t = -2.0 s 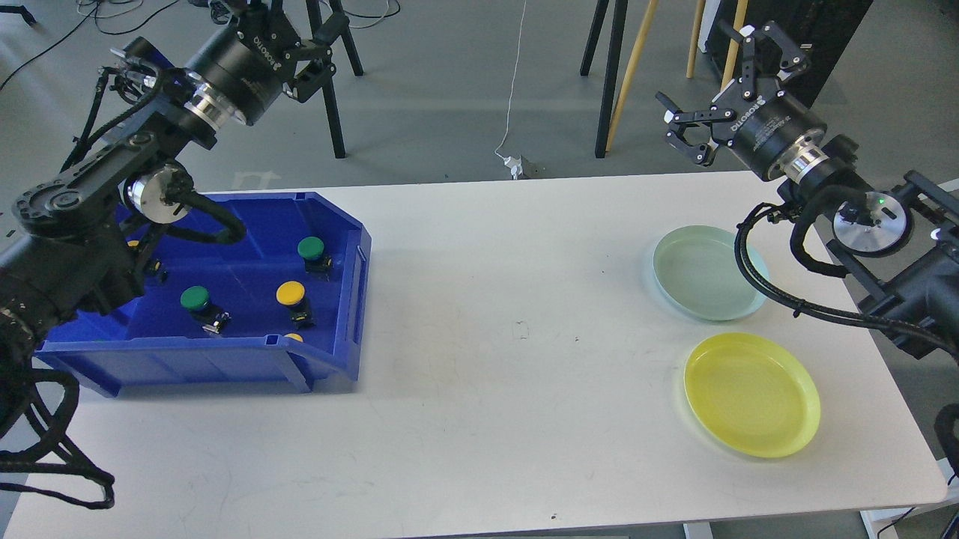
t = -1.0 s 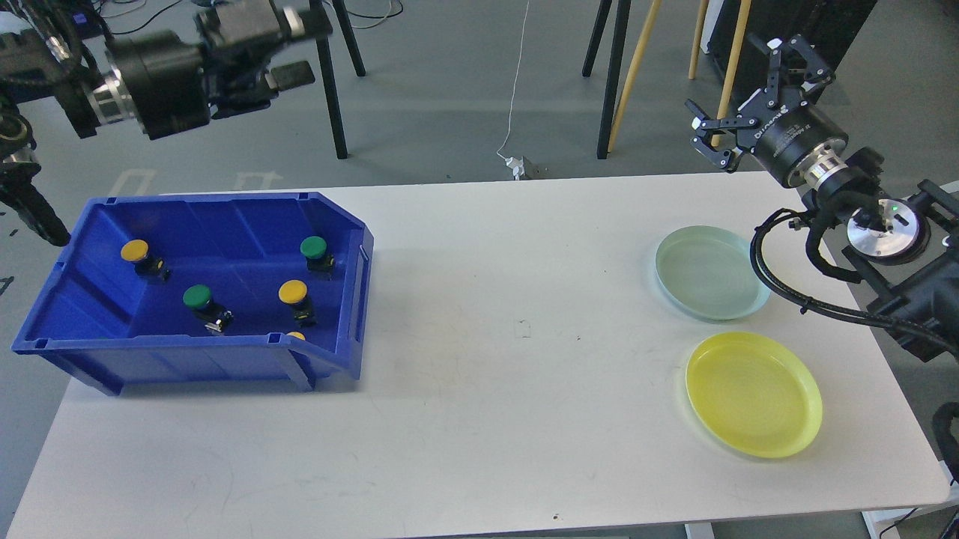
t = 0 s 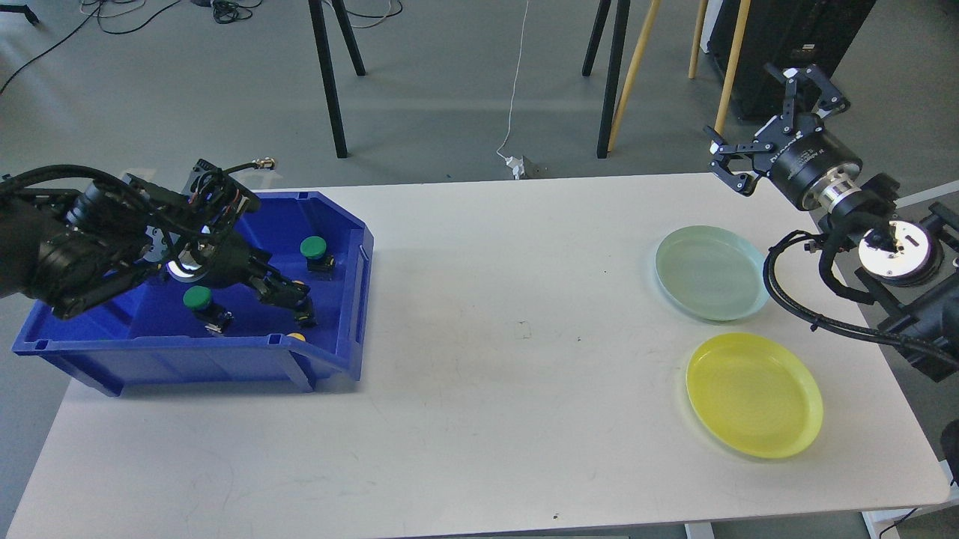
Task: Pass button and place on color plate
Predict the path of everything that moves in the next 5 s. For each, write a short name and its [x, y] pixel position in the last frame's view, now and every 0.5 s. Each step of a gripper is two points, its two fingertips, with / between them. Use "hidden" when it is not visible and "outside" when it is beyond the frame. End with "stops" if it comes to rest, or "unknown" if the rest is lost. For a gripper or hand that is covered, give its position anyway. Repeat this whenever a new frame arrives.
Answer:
yellow push button: [298, 304] [298, 304] [298, 304] [301, 304] [270, 239] [521, 155] [587, 181] [574, 178] [572, 174] [580, 171] [745, 310]
robot's left gripper: [297, 287]/[259, 258] [296, 292]/[260, 265] [303, 308]/[281, 290] [297, 298]/[292, 294] [260, 221]/[258, 219] [502, 152]/[501, 153] [569, 183]/[568, 184] [556, 180]/[554, 182] [557, 180]/[552, 185] [560, 173]/[538, 203] [379, 171]/[352, 191]
robot's right gripper: [768, 70]/[712, 126] [769, 86]/[714, 140] [770, 94]/[716, 148] [770, 99]/[716, 152] [772, 101]/[717, 154] [688, 110]/[650, 180] [626, 138]/[596, 209] [586, 171]/[585, 175] [589, 174]/[588, 175] [594, 174]/[594, 174] [765, 328]/[765, 328]

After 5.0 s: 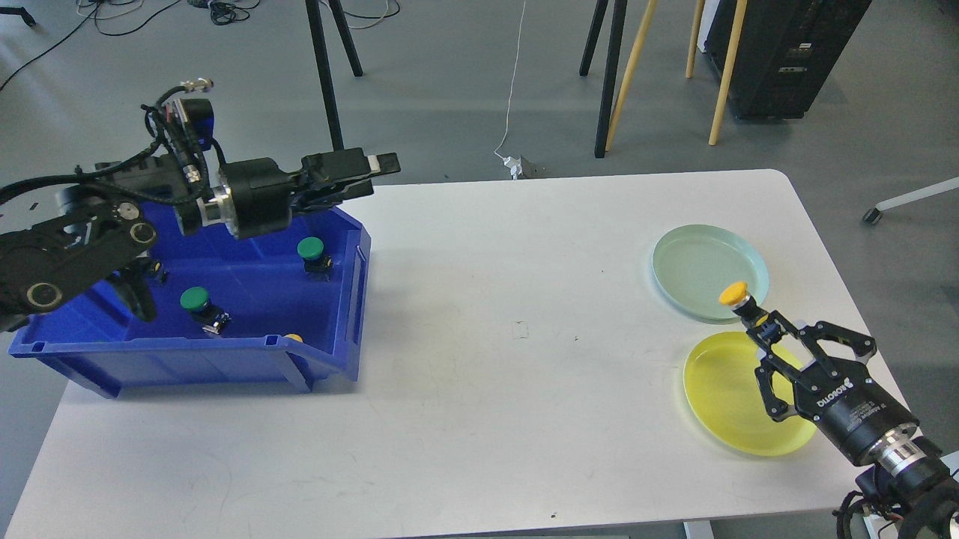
yellow push button: [749, 313] [738, 376] [733, 410] stops
green push button: [205, 310] [205, 310] [205, 310] [208, 308] [239, 269] [344, 207] [460, 172] [523, 155] stops
robot's left gripper: [374, 174]/[345, 192] [231, 281]/[185, 257] [211, 306]/[163, 286] [207, 306]/[182, 296] [222, 262]/[220, 262] [448, 137]/[447, 138] [506, 156]/[505, 157] [504, 168]/[503, 169] [495, 155]/[494, 156] [500, 172]/[499, 172] [500, 172]/[499, 173]
robot's right gripper: [765, 332]/[765, 333] [802, 371]/[740, 404] [858, 317]/[785, 348] [857, 322]/[785, 353] [856, 320]/[784, 351] [663, 199]/[637, 267] [570, 163]/[538, 231] [553, 141]/[517, 208] [566, 151]/[530, 217] [584, 117]/[544, 184] [555, 113]/[524, 170]

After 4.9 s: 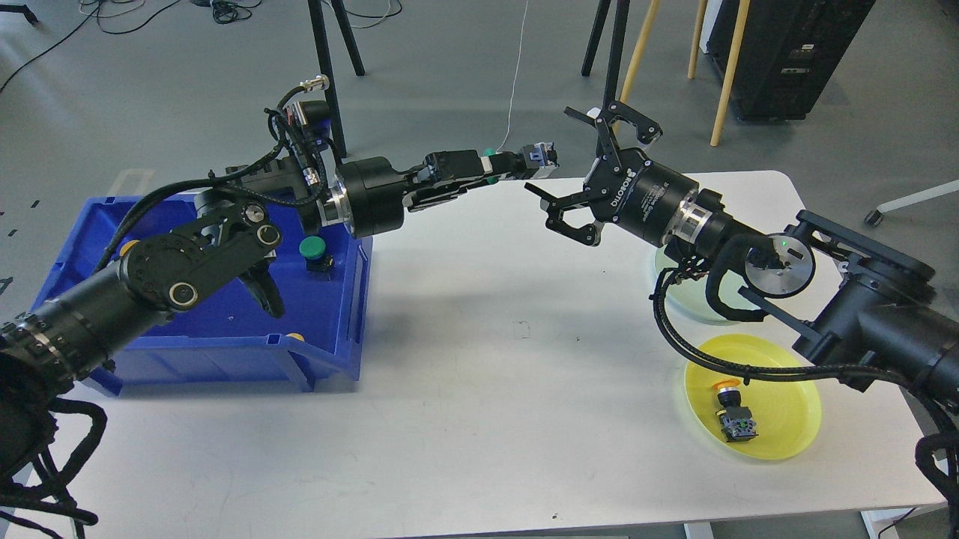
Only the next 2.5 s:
green push button: [520, 160] [512, 158] [508, 160] [493, 154] [589, 152] [723, 247]
robot's left gripper: [499, 172]/[498, 172] [498, 175]/[497, 176] [501, 171]/[489, 181] [500, 162]/[478, 183] [481, 140]/[463, 169] [465, 120]/[457, 159]
robot's right gripper: [564, 114]/[529, 178] [522, 149]/[522, 151] [516, 157]/[516, 157] [517, 160]/[516, 160] [608, 152]/[608, 153] [775, 278]/[775, 278]

